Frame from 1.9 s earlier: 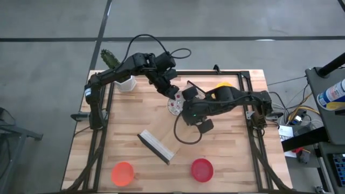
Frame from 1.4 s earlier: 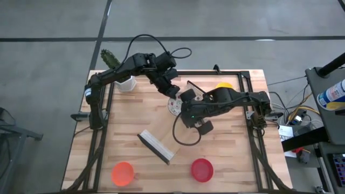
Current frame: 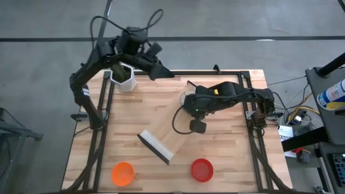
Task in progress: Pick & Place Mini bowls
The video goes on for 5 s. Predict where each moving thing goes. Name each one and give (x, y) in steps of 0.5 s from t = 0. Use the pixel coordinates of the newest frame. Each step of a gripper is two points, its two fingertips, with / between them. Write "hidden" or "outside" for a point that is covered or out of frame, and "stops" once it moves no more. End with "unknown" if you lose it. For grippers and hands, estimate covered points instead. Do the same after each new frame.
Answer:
robot's left gripper: (173, 75)/(174, 76) (163, 68)/(164, 70) (163, 69)/(164, 71) (163, 69)/(164, 71) (163, 71)/(163, 72) (159, 80)/(160, 81) stops
robot's right gripper: (190, 113)/(190, 113) (192, 111)/(193, 110) (191, 111)/(191, 111) (189, 113)/(189, 111) (188, 117)/(189, 113) (196, 112)/(196, 109) (208, 87)/(209, 85) (224, 84)/(227, 83) (228, 98)/(230, 97) (226, 97)/(228, 96) (232, 95)/(234, 95)

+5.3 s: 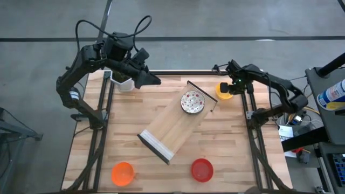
yellow bowl: (225, 91) (225, 91) (223, 91) (222, 89) (224, 78) (218, 76) (199, 84) (183, 104) (174, 123) (173, 128) (172, 129)
robot's right gripper: (230, 95)/(232, 95) (232, 94)/(234, 94) (230, 94)/(232, 94) (231, 91)/(231, 91) (233, 80)/(233, 80) (230, 71)/(230, 71) (210, 77)/(210, 77) (189, 99)/(189, 99) (180, 115)/(180, 115) (181, 120)/(181, 120) (179, 121)/(179, 121)

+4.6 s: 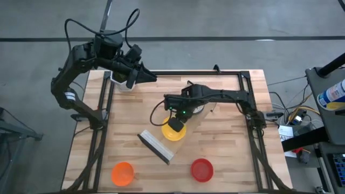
robot's left gripper: (156, 77)/(156, 80) (156, 78)/(156, 80) (156, 78)/(156, 80) (155, 79)/(156, 81) (154, 81)/(154, 84) (159, 83)/(160, 85) (166, 81)/(167, 83) (164, 96)/(164, 99) (161, 101)/(161, 104) stops
robot's right gripper: (181, 120)/(181, 120) (178, 121)/(178, 121) (176, 122)/(178, 120) (176, 120)/(178, 117) (180, 116)/(182, 113) (195, 129)/(196, 126) (206, 146)/(206, 143) (211, 156)/(214, 151) (209, 162)/(213, 157) (208, 164)/(212, 160) (208, 165)/(209, 165)

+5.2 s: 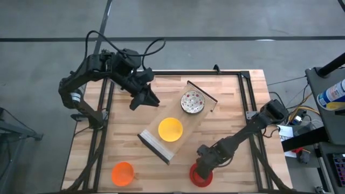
red bowl: (201, 175) (194, 158) (183, 129) (175, 124) (172, 126) (173, 127) stops
robot's left gripper: (159, 102)/(159, 105) (154, 104)/(153, 107) (152, 105)/(151, 109) (148, 105)/(148, 108) (147, 105)/(146, 109) (146, 106)/(145, 109) (146, 106)/(145, 109) (137, 117)/(137, 121) (124, 137)/(125, 140) (119, 154)/(119, 158) (120, 159)/(120, 162)
robot's right gripper: (207, 168)/(207, 168) (203, 155)/(203, 155) (189, 122)/(190, 122) (183, 121)/(183, 121) (179, 122)/(180, 122) (181, 122)/(181, 122) (179, 125)/(183, 122) (179, 120)/(184, 116) (181, 112)/(184, 106) stops

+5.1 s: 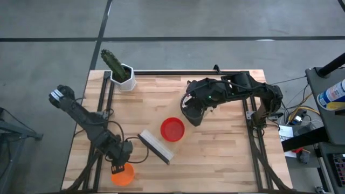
orange bowl: (122, 174) (122, 174) (122, 174) (122, 174) (118, 174) (121, 172) (119, 177) (118, 183) (131, 180) (139, 178) (144, 176)
robot's left gripper: (120, 159)/(121, 163) (119, 162)/(120, 165) (120, 161)/(120, 165) (121, 162)/(121, 165) (118, 165)/(118, 165) (119, 169)/(119, 169) (114, 172)/(114, 172) (114, 182)/(114, 182) (125, 179)/(125, 179) (132, 178)/(132, 178) (136, 176)/(136, 176)
robot's right gripper: (182, 110)/(185, 105) (180, 109)/(182, 105) (179, 109)/(181, 105) (178, 109)/(180, 105) (178, 109)/(180, 105) (170, 117)/(170, 112) (162, 147)/(160, 143) (152, 169)/(148, 164) (150, 178)/(146, 172) (152, 180)/(147, 173) (153, 181)/(152, 179)

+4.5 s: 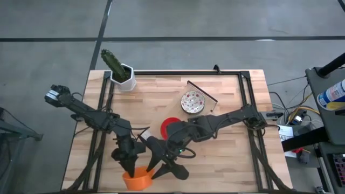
orange bowl: (139, 178) (144, 176) (151, 166) (162, 144) (168, 131) (171, 130) (173, 129) (174, 127) (172, 131) stops
robot's left gripper: (132, 178)/(132, 178) (136, 176)/(136, 176) (146, 166)/(148, 165) (147, 142)/(145, 141) (137, 125)/(132, 125) (129, 120)/(122, 122) (119, 121)/(111, 123) (117, 122)/(109, 124) (116, 123)/(108, 125) (116, 124)/(108, 126) (118, 125)/(110, 127)
robot's right gripper: (152, 180)/(147, 173) (153, 181)/(152, 179) (155, 181)/(155, 181) (162, 162)/(162, 162) (164, 137)/(164, 137) (164, 132)/(164, 132) (168, 132)/(168, 132) (170, 138)/(170, 138) (169, 143)/(169, 141) (167, 143)/(169, 137) (167, 140)/(169, 135)

